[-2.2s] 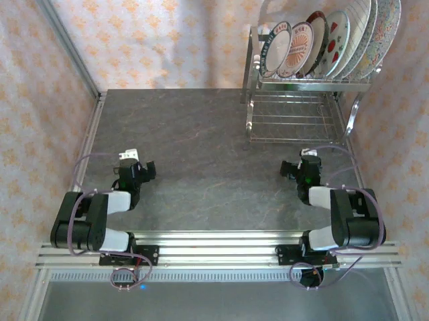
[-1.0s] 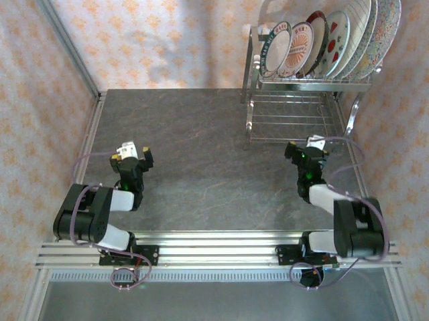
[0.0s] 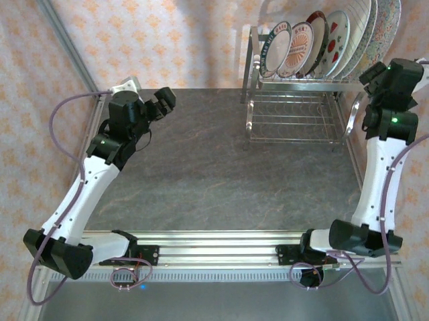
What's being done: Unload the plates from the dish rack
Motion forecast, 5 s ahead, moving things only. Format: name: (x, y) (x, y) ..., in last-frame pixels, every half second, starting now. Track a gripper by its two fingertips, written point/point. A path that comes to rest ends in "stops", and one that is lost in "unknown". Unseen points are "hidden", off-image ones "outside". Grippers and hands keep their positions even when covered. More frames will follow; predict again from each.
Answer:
multicolored patterned plate: (377, 35) (377, 35) (377, 35) (376, 35) (374, 35) (377, 34) (384, 32) (392, 29) (400, 25) (400, 65) (369, 127)
robot's left gripper: (145, 103)/(167, 92) (170, 104)/(193, 99) (178, 81)/(197, 79) (190, 71)/(208, 68) (190, 66)/(207, 63) (192, 67)/(209, 65) (193, 68)/(210, 65) (196, 69)/(213, 67) (205, 74)/(222, 71) (230, 97)/(245, 90) (242, 137)/(253, 122)
robot's right gripper: (379, 72)/(400, 96) (382, 45)/(404, 59) (380, 43)/(397, 52) (374, 44)/(386, 50) (371, 44)/(377, 46) (378, 45)/(381, 46) (383, 39)/(385, 40) (388, 35)/(390, 36) (408, 34)/(410, 35) (404, 85)/(406, 86) (374, 140)/(375, 141)

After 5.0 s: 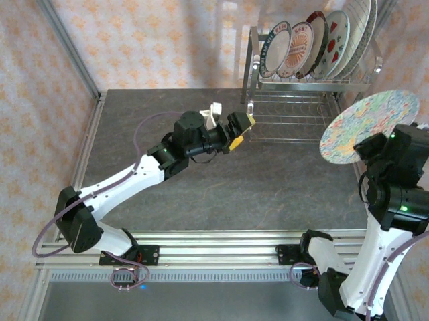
multicolored patterned plate: (369, 127) (318, 143) (306, 139) (304, 139) (300, 139) (296, 136) (293, 136) (274, 138) (212, 136) (191, 132) (194, 121)
robot's left gripper: (242, 136)/(253, 121) (253, 158)/(259, 141) (260, 154)/(264, 140) (256, 156)/(261, 139) (258, 149)/(263, 134) (264, 144)/(266, 137) (267, 140)/(267, 139) (249, 141)/(250, 140) (175, 142)/(175, 141) (174, 141)/(175, 140) (181, 130)/(181, 129)
robot's right gripper: (375, 139)/(376, 141) (330, 153)/(330, 154) (319, 148)/(319, 150) (317, 148)/(317, 150) (312, 148)/(312, 150) (310, 145)/(310, 147) (307, 146)/(307, 147) (307, 139)/(310, 153) (268, 155)/(281, 161) (244, 147)/(261, 141) (244, 141)/(261, 134)

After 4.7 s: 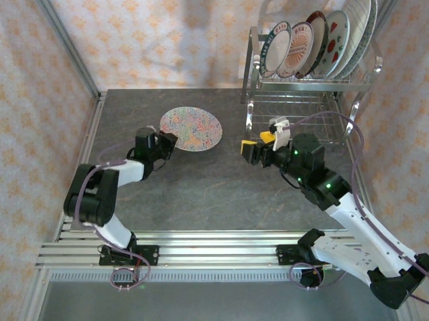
multicolored patterned plate: (191, 129) (196, 116) (197, 119) (199, 123) stops
robot's left gripper: (177, 138)/(177, 137) (183, 125)/(183, 124) (185, 128)/(185, 127) (183, 136)/(186, 127) (180, 138)/(187, 127) (174, 146)/(182, 133) (177, 121)/(189, 108) (187, 119)/(200, 112) (187, 105)/(198, 100) (187, 101)/(197, 96) (191, 99)/(201, 94)
robot's right gripper: (243, 142)/(260, 135) (244, 140)/(262, 133) (244, 139)/(262, 132) (243, 137)/(261, 131) (258, 126)/(280, 123) (308, 92)/(333, 98) (372, 52)/(392, 66) (371, 49)/(383, 56) (369, 42)/(378, 46) (366, 41)/(373, 44) (363, 39)/(367, 41)

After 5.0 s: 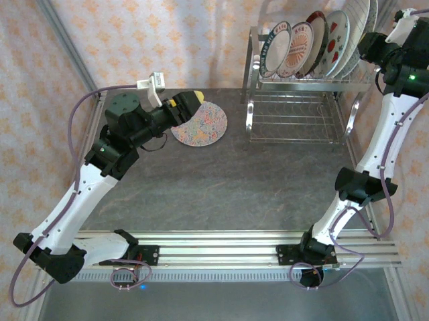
blue speckled white plate: (357, 36) (357, 35) (361, 33) (367, 29) (379, 32) (393, 38) (400, 64) (387, 102) (367, 119) (349, 124) (331, 127)
robot's left gripper: (191, 99)/(201, 94) (191, 98)/(201, 93) (194, 100)/(203, 95) (197, 101)/(206, 97) (199, 101)/(208, 96) (243, 112)/(251, 105) (300, 136)/(309, 123) (328, 147)/(335, 132) (330, 144)/(333, 134) (319, 130)/(320, 129) (302, 130)/(303, 129)
robot's right gripper: (363, 39)/(367, 41) (366, 38)/(367, 39) (373, 37)/(373, 37) (388, 33)/(388, 33) (395, 34)/(395, 34) (414, 44)/(414, 44) (421, 78)/(421, 78) (405, 120)/(405, 120) (383, 136)/(383, 136) (374, 141)/(374, 141) (365, 138)/(377, 159)

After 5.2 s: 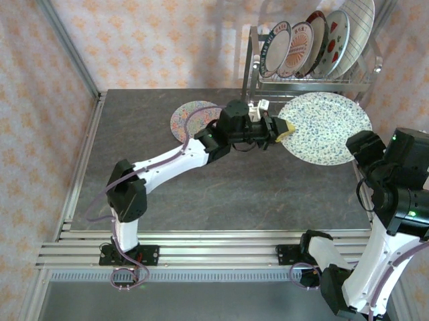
blue speckled white plate: (324, 128) (287, 146) (243, 149) (207, 140) (192, 127) (192, 123) (194, 120) (197, 121) (198, 123) stops
robot's left gripper: (292, 129)/(293, 129) (259, 143)/(260, 142) (214, 149)/(215, 149) (183, 146)/(183, 145) (174, 139)/(174, 138) (176, 133)/(176, 132) (178, 130)/(178, 129) (182, 130)/(182, 129) (183, 132)/(183, 131) (182, 133)/(185, 127) (180, 137)/(185, 127)
robot's right gripper: (358, 139)/(372, 160) (317, 152)/(331, 172) (296, 156)/(308, 173) (266, 153)/(280, 163) (252, 146)/(267, 144) (250, 143)/(266, 138) (249, 142)/(266, 137) (250, 141)/(267, 137) (250, 142)/(267, 137) (252, 142)/(269, 138) (253, 142)/(270, 139)

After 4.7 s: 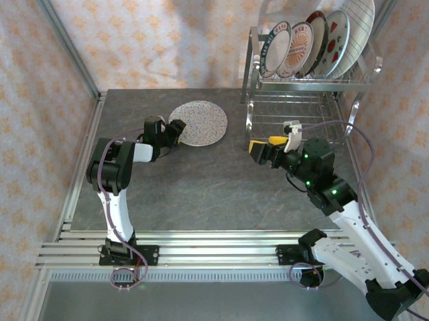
cream grid-patterned plate: (351, 36) (351, 36) (351, 36) (351, 36) (351, 36) (351, 36) (351, 36) (351, 36) (351, 36) (351, 35) (360, 30)
robot's left gripper: (182, 134)/(185, 125) (179, 138)/(184, 128) (176, 142)/(183, 131) (175, 142)/(184, 130) (179, 124)/(191, 112) (191, 113)/(203, 106) (196, 108)/(206, 103) (197, 100)/(206, 96) (195, 96)/(203, 92) (191, 92)/(198, 88) (194, 93)/(200, 89)
robot's right gripper: (252, 142)/(269, 139) (254, 142)/(272, 139) (276, 128)/(299, 131) (317, 95)/(345, 108) (366, 57)/(390, 75) (364, 40)/(380, 50) (364, 26)/(375, 32) (359, 35)/(363, 37) (360, 36)/(362, 36) (360, 35)/(361, 35) (375, 28)/(376, 28)

